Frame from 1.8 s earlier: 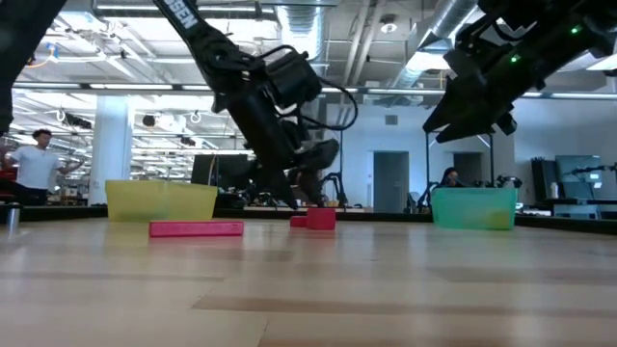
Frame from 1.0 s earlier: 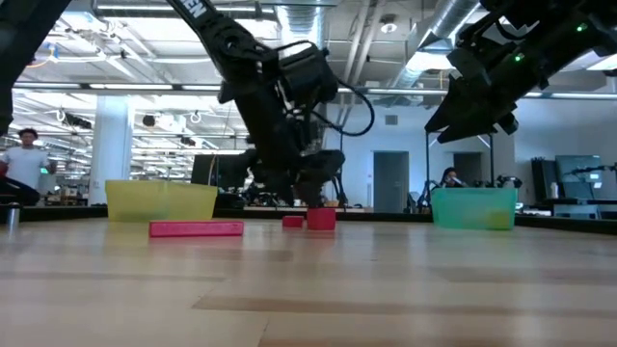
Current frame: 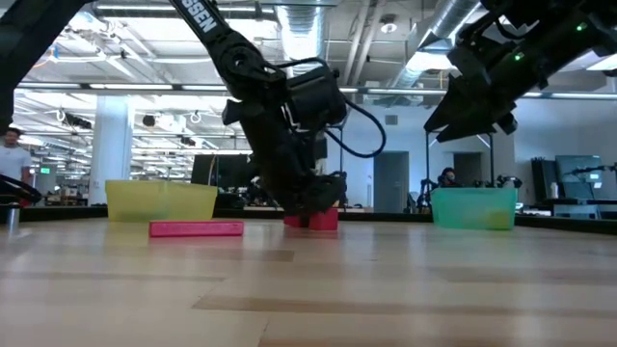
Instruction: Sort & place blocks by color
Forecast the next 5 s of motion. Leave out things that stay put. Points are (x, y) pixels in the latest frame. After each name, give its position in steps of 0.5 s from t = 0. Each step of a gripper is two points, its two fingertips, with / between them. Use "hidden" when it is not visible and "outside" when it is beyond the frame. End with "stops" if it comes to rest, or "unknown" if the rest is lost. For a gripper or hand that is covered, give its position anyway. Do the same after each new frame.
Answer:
short red block: (297, 221) (349, 173) (372, 131) (379, 126) (389, 125) (399, 148) (431, 156) (469, 134) (587, 111) hidden hidden
robot's left gripper: (292, 225)/(305, 231) (340, 168)/(346, 175) (362, 124)/(368, 133) (365, 121)/(373, 129) (378, 113)/(386, 121) (373, 110)/(388, 122) (365, 152)/(376, 159) (340, 189)/(349, 195) (342, 184)/(350, 192) (323, 112)/(333, 114) (248, 151)/(250, 157)
robot's right gripper: (423, 128)/(435, 139) (399, 136)/(409, 152) (385, 123)/(392, 144) (388, 95)/(391, 121) (382, 110)/(384, 125) (396, 145)/(397, 147) (428, 155)/(429, 156) (468, 139)/(468, 141) outside outside outside

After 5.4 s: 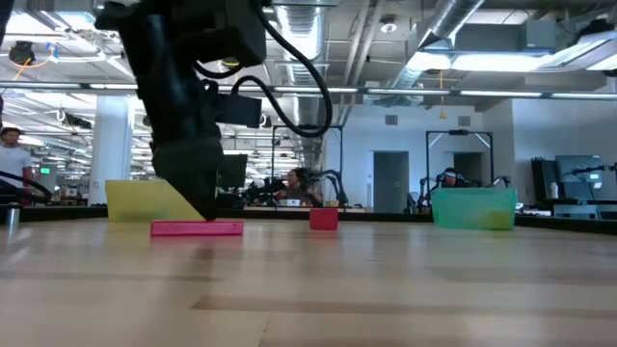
long red block: (197, 228) (189, 229) (171, 223) (200, 221) (244, 170) (290, 106) (336, 68) (469, 75) hidden hidden hidden
robot's left gripper: (210, 209)/(211, 218) (208, 210)/(206, 216) (187, 228)/(181, 237) (203, 243)/(201, 245) (312, 139)/(309, 139) (335, 92)/(332, 90) (337, 98)/(333, 94) (356, 87)/(356, 75) (325, 157)/(339, 153) (317, 164)/(333, 161) (311, 169)/(326, 169)
robot's right gripper: outside outside outside (502, 91)/(504, 106) (362, 68)/(368, 88) (334, 60)/(342, 81) (335, 69)/(335, 72) (486, 35)/(484, 39) outside outside outside

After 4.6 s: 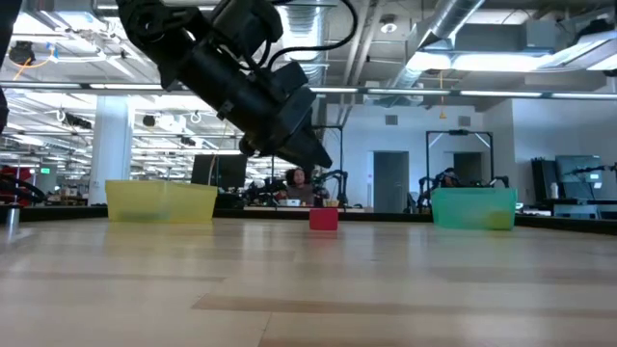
red cube: (323, 219) (323, 219) (323, 219) (318, 218) (372, 165) (452, 62) (458, 45) (443, 87) (444, 85) (445, 83) (442, 93)
robot's left gripper: (314, 167)/(330, 165) (312, 166)/(327, 167) (318, 189)/(335, 191) (308, 217)/(320, 222) (366, 182)/(370, 183) (453, 66)/(453, 68) (454, 65)/(454, 69) (445, 88)/(446, 91) (448, 84)/(447, 88) (449, 80)/(449, 83) (437, 95)/(443, 97)
robot's right gripper: outside outside outside outside (555, 58)/(556, 90) (473, 75)/(491, 117) (479, 42)/(493, 94) (449, 38)/(466, 87) (437, 55)/(457, 103) (434, 57)/(454, 103) (442, 105)/(450, 118)

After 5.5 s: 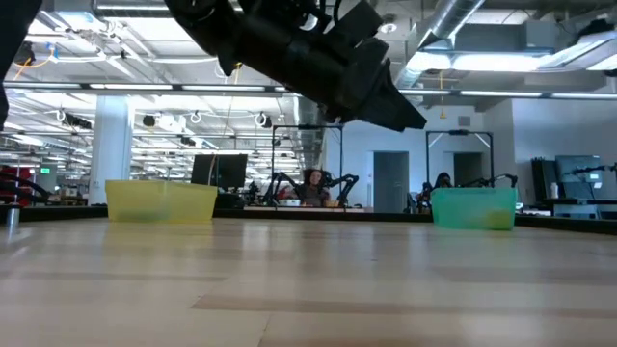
robot's left gripper: (406, 126)/(423, 126) (391, 139)/(413, 136) (388, 79)/(412, 66) (379, 53)/(388, 45) (248, 60)/(249, 58) (210, 41)/(210, 41) (196, 60)/(196, 60) (174, 62)/(174, 62) (162, 79)/(162, 79) stops
robot's right gripper: outside outside outside (395, 49)/(392, 70) (426, 19)/(418, 33) (470, 39)/(458, 53) (482, 72)/(473, 81) (500, 86)/(491, 95) (502, 75)/(491, 84) (499, 78)/(489, 87) (497, 80)/(487, 88)

